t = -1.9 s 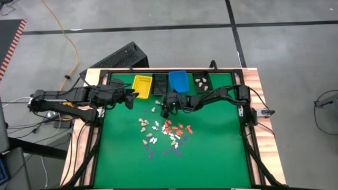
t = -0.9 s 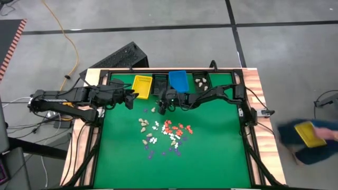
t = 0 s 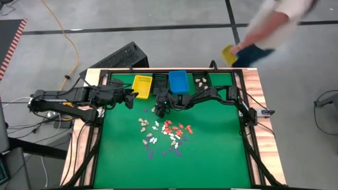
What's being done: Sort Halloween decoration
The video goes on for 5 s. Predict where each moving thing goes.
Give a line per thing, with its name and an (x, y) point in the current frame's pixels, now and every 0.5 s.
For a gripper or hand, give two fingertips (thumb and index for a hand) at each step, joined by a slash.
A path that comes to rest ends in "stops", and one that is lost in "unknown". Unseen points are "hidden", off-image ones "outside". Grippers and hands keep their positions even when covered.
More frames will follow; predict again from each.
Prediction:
yellow plastic basket: (142, 87) (142, 87) (142, 87) (142, 87) (142, 87) (140, 86) (137, 86) (134, 85) stops
blue plastic basket: (178, 81) (178, 81) (178, 81) (178, 81) (178, 81) (178, 81) (178, 81) (179, 81) (183, 80) (186, 79) (189, 79)
yellow plastic basket: (229, 55) (182, 31) (135, 7) hidden hidden hidden hidden hidden hidden hidden hidden
hand on the left: (231, 49)/(232, 54) (184, 27)/(186, 31) (137, 5)/(139, 8) outside outside outside outside outside outside outside outside
robot's right gripper: (155, 105)/(158, 100) (159, 105)/(161, 102) (159, 103)/(160, 100) (173, 82)/(174, 80) (181, 93)/(182, 92) (170, 98)/(171, 97) (162, 92)/(163, 91) (166, 86)/(166, 84) (172, 78)/(173, 77) (174, 80)/(175, 78) (171, 75)/(171, 74)

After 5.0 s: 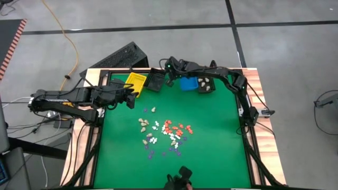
small beige skull: hidden hidden (169, 83) hidden (169, 83) (169, 83) (169, 84) (165, 93) (163, 98) stops
hand on the right: outside outside outside outside outside outside (132, 21)/(128, 24) (222, 5)/(223, 8) (282, 4)/(286, 6) outside outside
robot's left gripper: (135, 89)/(139, 92) (134, 88)/(138, 91) (155, 81)/(156, 83) (173, 79)/(173, 79) (173, 81)/(173, 81) (172, 80)/(172, 80) (170, 80)/(170, 80) (165, 91)/(165, 91) (170, 102)/(170, 102) (169, 80)/(169, 80) (166, 76)/(166, 76)
robot's right gripper: (171, 75)/(171, 74) (173, 77)/(173, 77) (177, 70)/(178, 70) (199, 53)/(199, 53) (204, 52)/(204, 52) (202, 54)/(202, 54) (202, 54)/(202, 54) (200, 57)/(200, 57) (199, 58)/(199, 58) (198, 61)/(198, 61) (196, 62)/(197, 62)

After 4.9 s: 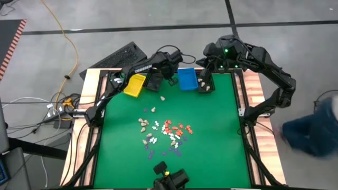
robot's left gripper: (168, 77)/(168, 77) (161, 78)/(161, 78) (152, 65)/(152, 65) (129, 80)/(129, 80) (124, 98)/(124, 98) (130, 98)/(130, 98) (133, 94)/(133, 94) (138, 93)/(138, 93) (125, 84)/(125, 84) (120, 84)/(120, 84) (124, 86)/(124, 86)

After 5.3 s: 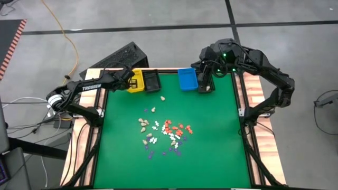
yellow plastic basket: (134, 81) (136, 80) (136, 80) (137, 81) (139, 81) (142, 80) (144, 80) stops
black plastic basket: (152, 81) (153, 80) (153, 80) (154, 80) (156, 80) (159, 80) (161, 80) stops
robot's left gripper: (127, 85)/(127, 85) (127, 78)/(127, 78) (125, 76)/(125, 76) (129, 76)/(129, 76) (127, 75)/(127, 75) (133, 78)/(133, 78) (136, 76)/(136, 76) (137, 76)/(137, 76) (137, 77)/(137, 77) (137, 77)/(137, 77) (136, 74)/(136, 74)
robot's right gripper: (192, 66)/(192, 65) (191, 65)/(191, 65) (192, 67)/(193, 67) (192, 67)/(192, 67) (192, 67)/(192, 67) (192, 67)/(192, 66) (194, 63)/(194, 63) (214, 66)/(214, 66) (224, 84)/(224, 84) (218, 90)/(218, 90) (204, 89)/(205, 89)

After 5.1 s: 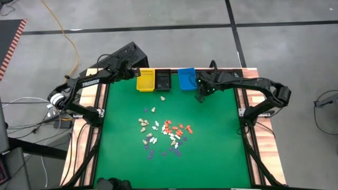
robot's left gripper: (135, 73)/(135, 73) (135, 70)/(135, 70) (136, 70)/(136, 70) (134, 68)/(134, 68) (134, 69)/(134, 69) (135, 71)/(135, 71) (141, 79)/(141, 79) (141, 80)/(141, 80) (138, 80)/(138, 80) stops
robot's right gripper: (203, 92)/(203, 92) (206, 94)/(206, 94) (206, 90)/(206, 90) (207, 97)/(207, 97) (204, 91)/(204, 91) (199, 91)/(199, 91) (177, 94)/(178, 93) (163, 103)/(165, 97) (160, 101)/(164, 95) (164, 101)/(166, 99) (167, 101)/(169, 100)

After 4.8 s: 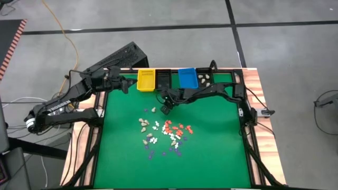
small beige skull: (153, 110) (153, 110) (153, 110) (153, 110) (153, 110) (153, 110) (153, 110) (153, 110) (154, 107) (158, 98) (178, 82)
robot's right gripper: (165, 104)/(167, 102) (181, 93)/(182, 91) (201, 82)/(203, 80) (186, 84)/(189, 80) (155, 110)/(156, 104) (151, 111)/(151, 105) (152, 111)/(153, 105) (153, 113)/(154, 107) (153, 112)/(154, 108) (157, 100)/(158, 95) (184, 80)/(186, 76)

